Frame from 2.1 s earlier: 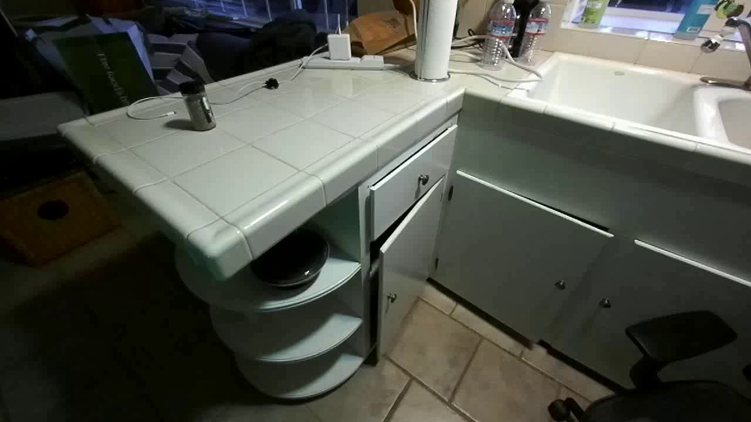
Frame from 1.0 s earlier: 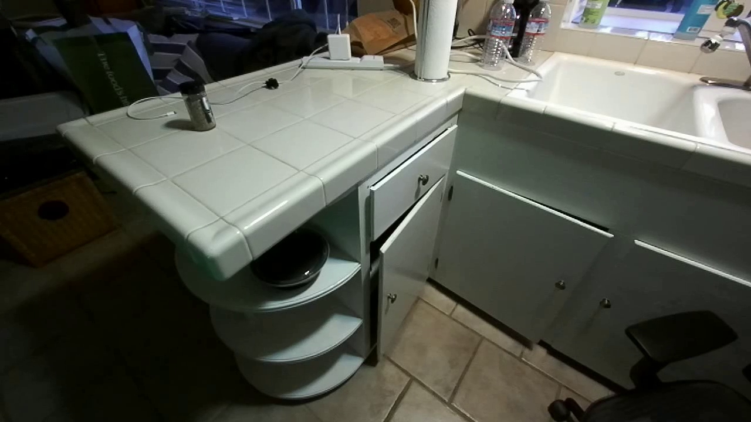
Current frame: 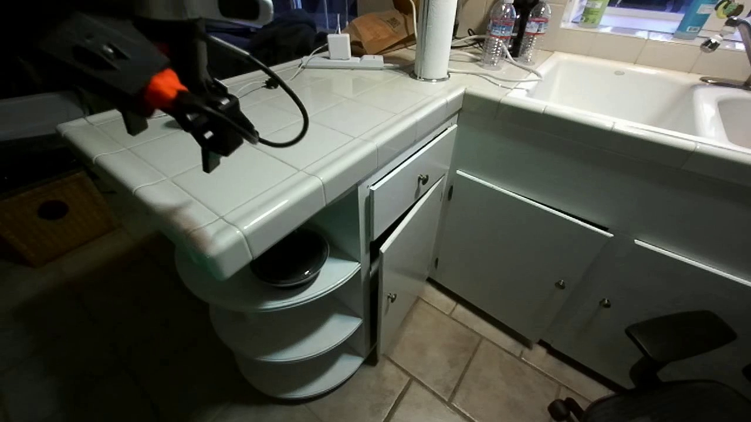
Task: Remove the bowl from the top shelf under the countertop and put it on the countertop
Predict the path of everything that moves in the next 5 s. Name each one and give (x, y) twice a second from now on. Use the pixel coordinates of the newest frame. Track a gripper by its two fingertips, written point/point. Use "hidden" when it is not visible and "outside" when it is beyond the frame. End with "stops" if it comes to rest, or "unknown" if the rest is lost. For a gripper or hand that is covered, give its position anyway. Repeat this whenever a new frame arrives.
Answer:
gripper: (213, 170)/(145, 137) (255, 214)/(198, 175) (295, 263)/(247, 220) (298, 263)/(250, 220) (299, 261)/(253, 218) (327, 275)/(288, 232) (336, 287)/(307, 250) (335, 291)/(314, 257) (333, 289)/(316, 256) (334, 287)/(317, 254) (327, 283)/(311, 251)

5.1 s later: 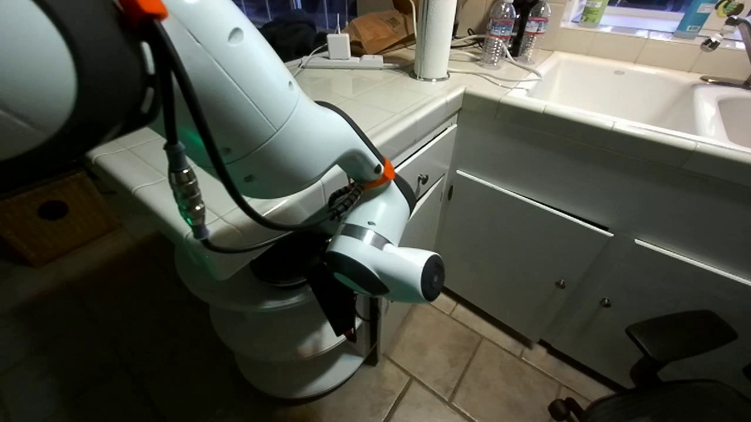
black bowl with clear lid: (290, 257) (291, 254) (292, 252) (294, 251) (296, 274) (300, 320) (294, 349) (268, 357) (226, 370) (167, 385) (123, 355)
gripper: (326, 282)/(310, 250) (317, 273)/(309, 260) (317, 270)/(315, 267) (320, 269)/(318, 267) (319, 278)/(317, 275) (340, 330)/(337, 328) (352, 350)/(348, 349) (324, 344)/(320, 343) (300, 350)/(295, 349) (263, 364)/(258, 364) (237, 330)/(230, 329)

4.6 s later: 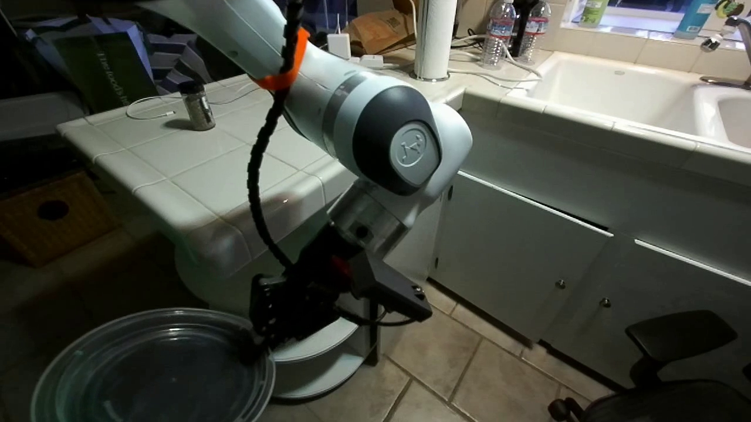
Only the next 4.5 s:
black bowl with clear lid: (154, 388) (115, 346) (136, 205) (188, 95) (251, 87) (269, 99) (273, 109) stops
gripper: (256, 362)/(251, 361) (232, 316)/(226, 315) (221, 205)/(214, 201) (266, 118)/(261, 113) (294, 116)/(292, 112) (304, 122)/(297, 110) (308, 132)/(286, 98) (321, 144)/(276, 113) (294, 90)/(233, 78) outside

